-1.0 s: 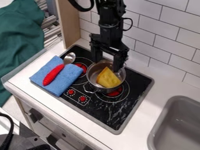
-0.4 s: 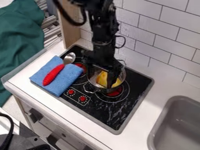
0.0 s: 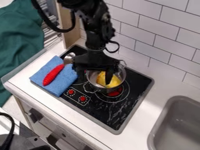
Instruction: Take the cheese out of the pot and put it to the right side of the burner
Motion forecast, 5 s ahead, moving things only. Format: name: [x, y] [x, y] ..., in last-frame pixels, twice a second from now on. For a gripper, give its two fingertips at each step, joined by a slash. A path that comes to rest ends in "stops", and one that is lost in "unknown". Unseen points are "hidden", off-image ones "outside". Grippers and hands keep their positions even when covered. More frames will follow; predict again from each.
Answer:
yellow cheese wedge: [108, 78] [108, 78] [108, 78] [111, 78] [111, 74] [109, 68] [120, 78] [133, 87] [147, 88] [140, 82] [140, 81]
black robot gripper: [81, 79]/[108, 84] [98, 79]/[118, 74] [105, 82]/[122, 75] [104, 82]/[123, 78] [101, 77]/[121, 75] [99, 66]/[119, 70] [110, 74]/[131, 83] [125, 83]/[144, 93] [140, 86]/[157, 95] [132, 80]/[149, 87] [130, 79]/[150, 87]

